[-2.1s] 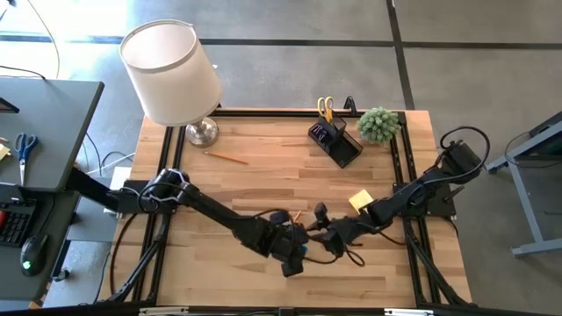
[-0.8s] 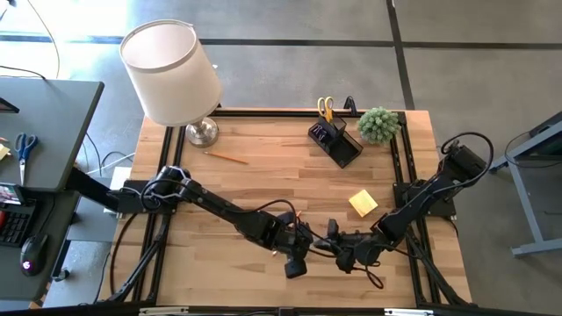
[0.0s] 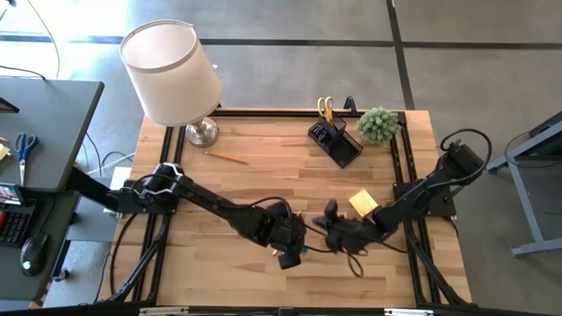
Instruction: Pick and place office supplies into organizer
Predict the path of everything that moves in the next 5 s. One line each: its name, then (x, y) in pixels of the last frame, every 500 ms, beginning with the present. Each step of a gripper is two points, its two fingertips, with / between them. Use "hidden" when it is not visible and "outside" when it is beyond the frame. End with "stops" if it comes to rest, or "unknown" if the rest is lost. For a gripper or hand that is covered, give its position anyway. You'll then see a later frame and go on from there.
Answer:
robot's left gripper: (294, 226)/(299, 243) (281, 211)/(285, 226) (283, 209)/(285, 221) (291, 221)/(291, 234) (292, 226)/(291, 239) (292, 225)/(291, 238) (290, 221)/(290, 234) (288, 223)/(287, 237) (278, 224)/(275, 237) stops
robot's right gripper: (313, 220)/(313, 220) (311, 165)/(311, 165) (324, 129)/(324, 129) (327, 135)/(327, 134) (326, 138)/(327, 136) (323, 143)/(324, 141) (312, 171)/(312, 169) (303, 220)/(302, 219) (291, 231)/(290, 228) stops

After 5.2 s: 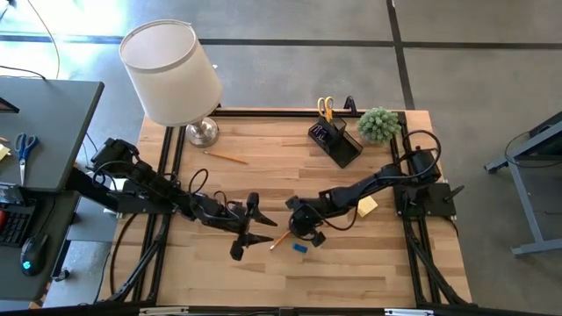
orange pencil: (289, 232) (290, 232) (291, 217) (292, 203) (292, 189) stops
robot's left gripper: (277, 227)/(274, 239) (277, 226)/(274, 239) (277, 227)/(273, 240) (277, 223)/(274, 236) (274, 217)/(273, 230) (259, 219)/(259, 233) stops
robot's right gripper: (295, 229)/(293, 227) (296, 230)/(296, 229) (310, 206)/(310, 206) (316, 188)/(316, 187) (283, 192)/(283, 186) (277, 194)/(276, 191) (282, 193)/(282, 192) (299, 186)/(299, 185) (304, 185)/(304, 182) (307, 187)/(307, 184) (306, 193)/(306, 191)

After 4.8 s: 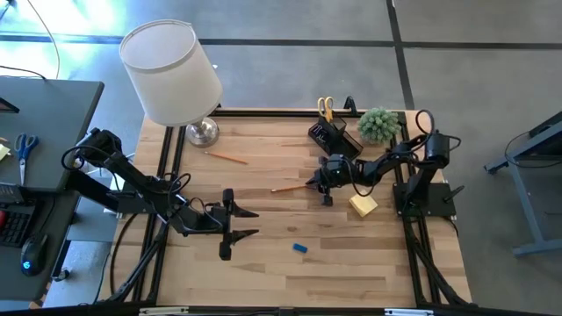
orange pencil: (294, 188) (292, 190) (293, 193) (292, 195) (292, 197) (303, 189) (308, 181) (306, 185) (309, 190) stops
robot's left gripper: (259, 217)/(259, 231) (259, 217)/(259, 231) (259, 217)/(259, 231) (259, 217)/(259, 231) (259, 217)/(259, 231) (259, 217)/(259, 231) (262, 210)/(263, 223) (272, 203)/(274, 215) (277, 191)/(277, 205) (310, 193)/(311, 207) (309, 186)/(311, 201)
robot's right gripper: (307, 190)/(307, 187) (304, 195)/(304, 193) (306, 198)/(306, 196) (304, 201)/(304, 199) (304, 200)/(304, 200) (312, 195)/(312, 194) (325, 184)/(325, 183) (319, 187)/(319, 187) (322, 191)/(322, 190) (324, 192)/(324, 191) (324, 195)/(324, 195)

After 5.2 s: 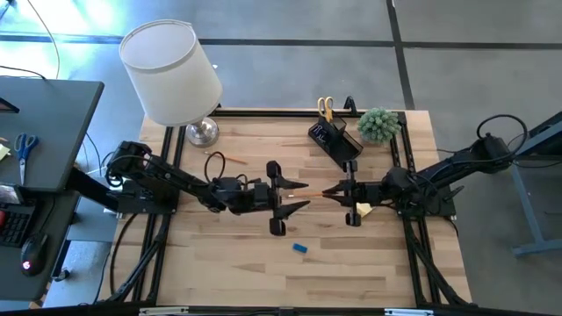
orange pencil: (309, 195) (304, 195) (299, 196) (294, 197) (293, 199) (293, 202) (294, 198) (292, 198) (292, 202) stops
robot's left gripper: (309, 185)/(310, 200) (310, 192)/(310, 194) (305, 194)/(305, 194) (298, 196)/(298, 196) (298, 199)/(298, 199) (299, 198)/(299, 199) (300, 197)/(300, 197) (296, 202)/(296, 203) (297, 204)/(297, 204) stops
robot's right gripper: (323, 195)/(323, 194) (322, 192)/(322, 192) (317, 190)/(319, 182) (317, 190)/(319, 179) (313, 200)/(312, 190) (298, 207)/(298, 206) (292, 204)/(292, 204) (306, 186)/(306, 185) (307, 200)/(306, 191) (303, 206)/(301, 193) (292, 212)/(290, 203)

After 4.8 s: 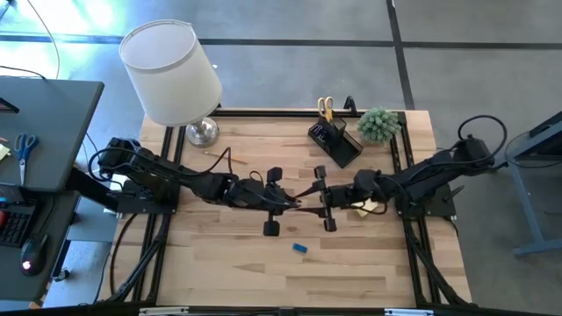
orange pencil: (294, 203) (293, 206) (292, 193) (318, 144) (338, 106) (335, 111) (338, 117) (333, 115) stops
robot's left gripper: (301, 205)/(301, 205) (299, 205)/(299, 205) (292, 188)/(293, 201) (277, 177)/(281, 194) (279, 182)/(281, 193) (278, 182)/(280, 191) (278, 183)/(280, 192) (275, 182)/(278, 190) (277, 190)/(279, 199) (284, 192)/(285, 201) (270, 163)/(273, 170)
robot's right gripper: (297, 209)/(295, 198) (291, 209)/(290, 207) (289, 192)/(289, 191) (324, 118)/(325, 117) (338, 92)/(338, 92) (334, 99)/(334, 98) (339, 108)/(341, 107) (335, 116)/(339, 111) (332, 128)/(335, 122) (315, 157)/(316, 150) (309, 172)/(309, 164)

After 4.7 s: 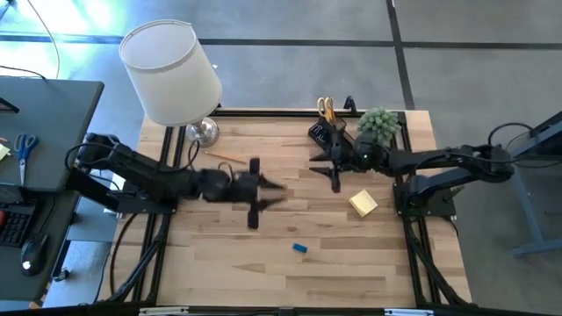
orange pencil: (227, 158) hidden hidden hidden (226, 158) (224, 164) (243, 175) (277, 177) (303, 174) (296, 178) (290, 186)
robot's left gripper: (287, 186)/(287, 196) (253, 158)/(257, 165) (237, 162)/(238, 169) (236, 155)/(237, 162) (238, 158)/(239, 164) (239, 164)/(239, 164) (255, 169)/(255, 170) (294, 173)/(294, 173) (313, 165)/(313, 165) (285, 167)/(285, 167) (283, 181)/(283, 181)
robot's right gripper: (310, 168)/(310, 160) (309, 172)/(309, 165) (310, 179)/(309, 172) (311, 185)/(309, 177) (311, 185)/(309, 177) (311, 185)/(309, 177) (314, 190)/(312, 182) (322, 214)/(319, 207) (332, 205)/(331, 197) (329, 201)/(329, 192) (308, 203)/(307, 194)

